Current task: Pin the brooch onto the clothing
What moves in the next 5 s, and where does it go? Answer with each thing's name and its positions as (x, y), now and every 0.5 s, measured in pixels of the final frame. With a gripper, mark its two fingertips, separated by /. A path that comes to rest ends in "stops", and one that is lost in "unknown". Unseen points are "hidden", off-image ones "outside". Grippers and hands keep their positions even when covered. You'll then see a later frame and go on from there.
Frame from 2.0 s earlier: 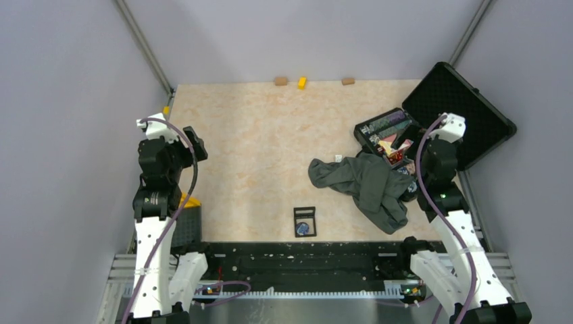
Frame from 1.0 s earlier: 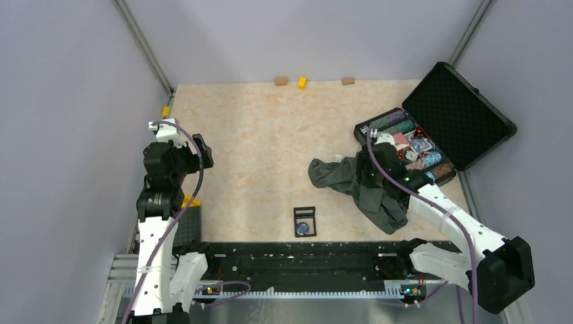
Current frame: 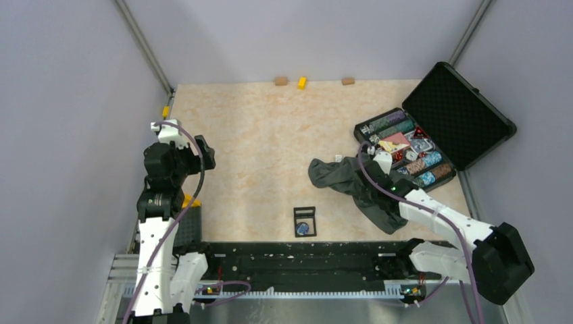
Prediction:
dark grey T-shirt: (367, 186) (356, 165) (326, 133) (329, 135) (326, 140) (316, 127) (305, 115) (294, 79) (292, 92) (278, 132) (278, 141)
robot's left gripper: (185, 155)/(212, 150) (228, 145)/(249, 152) (270, 157)/(285, 166) (277, 155)/(288, 159) (298, 164)/(304, 167) (306, 168)/(306, 168) (239, 90)/(239, 90) (204, 61)/(204, 61) (138, 57)/(138, 57) (191, 42)/(191, 42) (206, 83)/(228, 79)
robot's right gripper: (367, 193)/(367, 193) (362, 86)/(362, 86) (344, 56)/(344, 55) (341, 58)/(341, 58) (338, 66)/(338, 66) (341, 64)/(341, 64) (362, 47)/(362, 47) (389, 18)/(389, 18) (423, 38)/(423, 38) (369, 39)/(369, 39) (330, 85)/(352, 82)

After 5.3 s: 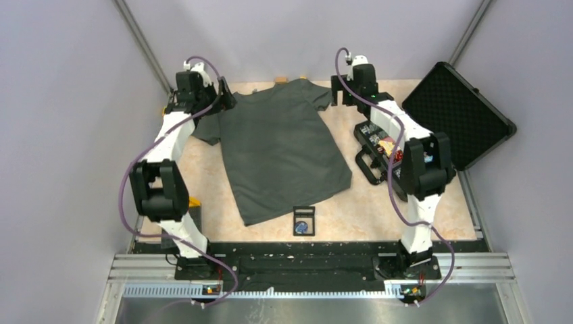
robot's left gripper: (215, 109)/(236, 102) (225, 156)/(244, 149) (235, 176)/(251, 168) (242, 179)/(252, 172) (245, 186)/(251, 181) (237, 173)/(250, 166) (222, 141)/(240, 139) (218, 156)/(237, 154) stops
robot's right gripper: (333, 98)/(355, 96) (335, 144)/(355, 143) (345, 188)/(360, 189) (341, 181)/(344, 181) (353, 160)/(361, 160) (347, 177)/(362, 177) (322, 217)/(334, 213) (301, 233)/(316, 226) (291, 233)/(306, 224) (293, 231)/(308, 222) (294, 229)/(303, 223)

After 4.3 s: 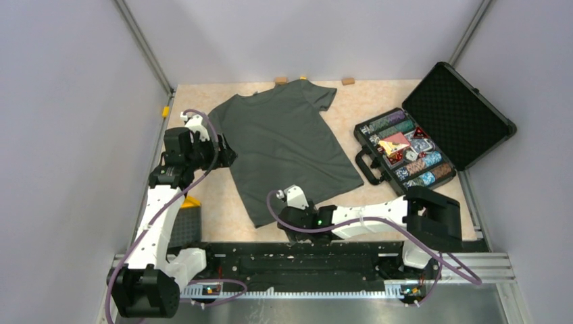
round blue brooch with white back: hidden hidden hidden hidden (280, 197) (280, 198) (280, 198) (279, 197) hidden hidden (290, 175)
robot's left gripper: (216, 157)/(236, 155) (216, 157)/(236, 155) (218, 157)/(238, 155) (244, 173)/(258, 171) (268, 192)/(276, 189) (279, 194)/(281, 193) (283, 193)/(283, 193) (279, 192)/(279, 192) (276, 191)/(276, 191) (275, 187)/(276, 186) (255, 182)/(267, 179)
robot's right gripper: (291, 232)/(307, 223) (293, 230)/(305, 223) (292, 227)/(302, 222) (283, 206)/(292, 199) (276, 199)/(284, 190) (277, 200)/(285, 191) (275, 204)/(290, 187) (276, 205)/(287, 189) (273, 203)/(280, 192) (278, 191)/(279, 191) (288, 178)/(289, 178)

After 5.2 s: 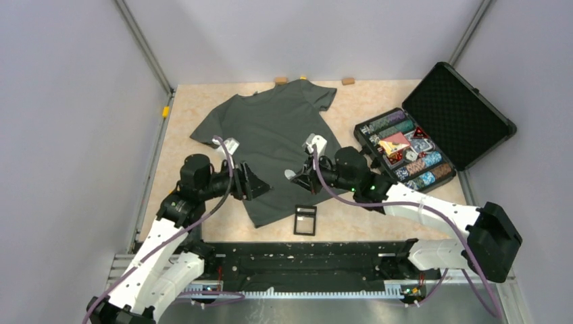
round blue brooch with white back: (290, 175) (289, 200) (289, 210) (291, 215) (292, 217) (290, 200) (289, 183) (288, 170) (286, 169) (287, 175) (290, 180)
robot's left gripper: (264, 185)/(274, 187) (277, 197)/(285, 204) (288, 210)/(290, 213) (289, 211)/(290, 212) (292, 214)/(292, 214) (288, 187)/(288, 187) (285, 168)/(285, 168) (284, 169)/(284, 169) (285, 169)/(287, 171) (288, 176)/(290, 179) (291, 182)/(292, 183)
robot's right gripper: (291, 178)/(291, 178) (288, 207)/(288, 207) (291, 214)/(291, 214) (294, 218)/(294, 218) (295, 220)/(295, 220) (303, 196)/(305, 184) (302, 172)/(302, 165) (296, 169)/(295, 166) (288, 163)/(288, 163) (288, 170)/(288, 170) (290, 175)/(290, 175)

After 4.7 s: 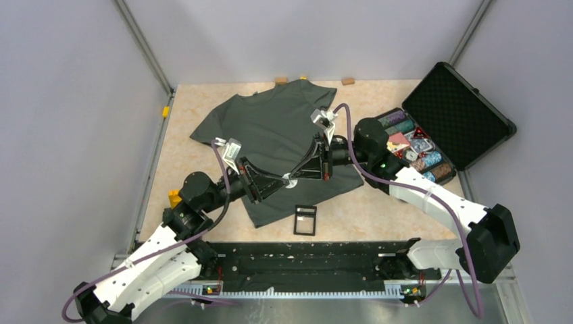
round blue brooch with white back: (289, 180) (290, 180) (291, 180) (290, 179) (289, 178) (287, 178) (286, 174) (268, 145) (243, 116) (234, 121) (234, 122)
robot's left gripper: (287, 178)/(289, 180) (291, 183)/(291, 183) (291, 182)/(291, 182) (291, 181)/(291, 181) (290, 180)/(290, 180) (288, 180)/(288, 180) (287, 178)/(287, 178) (262, 148)/(262, 148) (245, 104)/(245, 104) (234, 124)/(234, 124) (234, 124)/(234, 124)
robot's right gripper: (289, 174)/(289, 174) (291, 175)/(291, 175) (293, 179)/(292, 173) (293, 178)/(293, 177) (290, 176)/(290, 176) (289, 176)/(289, 175) (301, 168)/(308, 156) (305, 158)/(317, 149) (304, 168)/(318, 161) (303, 168)/(315, 164) (308, 172)/(314, 169)

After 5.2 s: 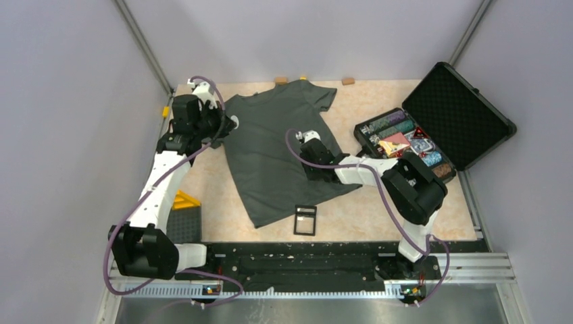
dark grey T-shirt: (281, 148) (287, 160) stops
round blue brooch with white back: (234, 122) (234, 121) (235, 123) (236, 123) (237, 123) (240, 123) (254, 124) (269, 125) (281, 123) (286, 120) (290, 125)
small black display box: (305, 220) (310, 231) stops
robot's left gripper: (234, 124)/(234, 124) (234, 123)/(234, 123) (235, 124)/(235, 124) (237, 124)/(237, 124) (238, 125)/(238, 125) (239, 125)/(239, 125) (254, 125)/(254, 125) (272, 128)/(272, 128) (282, 126)/(282, 126) (288, 122)/(288, 122) (291, 126)/(291, 126)
robot's right gripper: (308, 174)/(314, 172) (315, 187)/(321, 185) (307, 163)/(319, 160) (303, 132)/(312, 129) (303, 127)/(310, 125) (306, 126)/(310, 124) (304, 119)/(309, 117) (305, 123)/(309, 121) stops

